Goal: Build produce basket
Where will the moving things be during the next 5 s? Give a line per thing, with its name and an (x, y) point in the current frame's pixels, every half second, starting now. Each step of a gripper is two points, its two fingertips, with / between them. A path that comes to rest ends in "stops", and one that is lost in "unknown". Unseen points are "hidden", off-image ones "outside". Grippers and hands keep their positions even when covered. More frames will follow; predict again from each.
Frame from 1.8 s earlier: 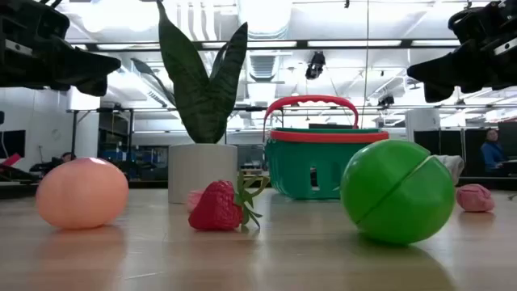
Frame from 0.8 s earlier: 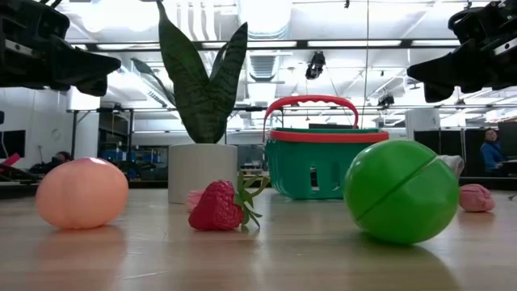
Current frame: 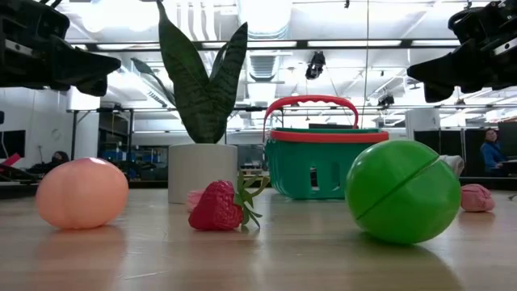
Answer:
robot's right gripper: (408, 73)/(408, 74) (408, 74)/(408, 74) (408, 73)/(408, 74) (408, 74)/(408, 74) (408, 74)/(408, 74) (408, 73)/(408, 73) (406, 56)/(406, 56) outside outside outside outside

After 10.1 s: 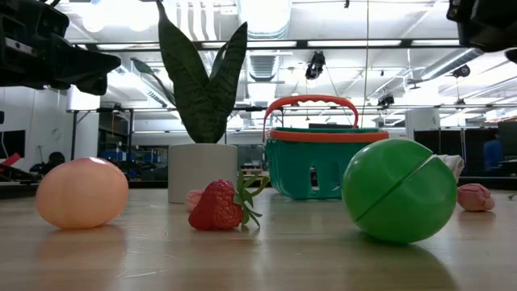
yellow lemon: hidden hidden (401, 42) (366, 52) (349, 69) (347, 89) (351, 104) (350, 116) (349, 121) (344, 131) (333, 153)
robot's right gripper: outside (477, 105)/(500, 110) (380, 56)/(393, 64) (342, 66)/(353, 67) (329, 79)/(341, 77) (330, 99)/(343, 95) (335, 115)/(349, 109) (331, 123)/(345, 117) (331, 128)/(346, 123) stops

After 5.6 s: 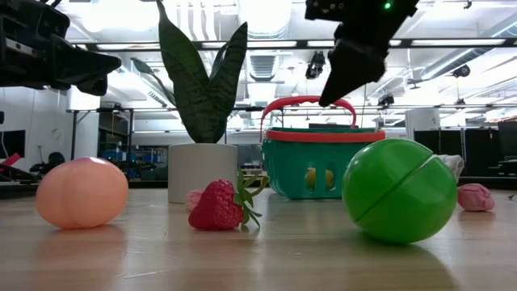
robot's right gripper: (323, 103)/(326, 91) (319, 103)/(317, 87) (317, 106)/(315, 91) (315, 107)/(314, 91) (305, 98)/(306, 84) (300, 107)/(302, 94) (299, 82)/(305, 75) outside/(325, 12) outside outside/(435, 7) (501, 22)/(483, 46)

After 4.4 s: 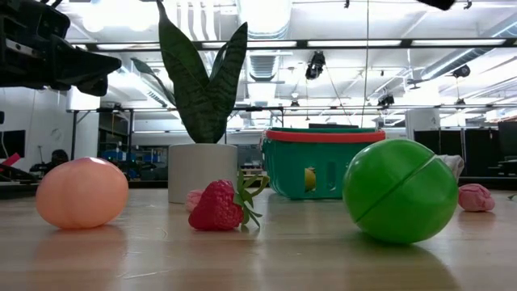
robot's right gripper: outside (494, 14)/(476, 40) (513, 65)/(501, 81) outside outside outside outside outside outside stops

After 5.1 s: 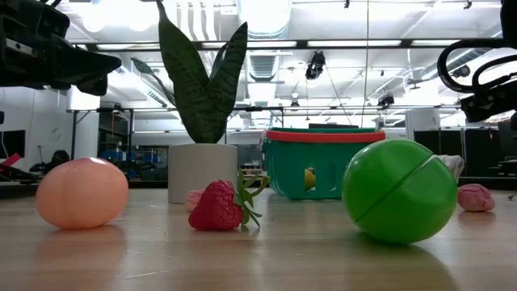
robot's right gripper: outside outside outside outside (503, 160)/(503, 160) (435, 101)/(435, 104) (418, 43)/(412, 51) outside outside outside (361, 9)/(360, 16)

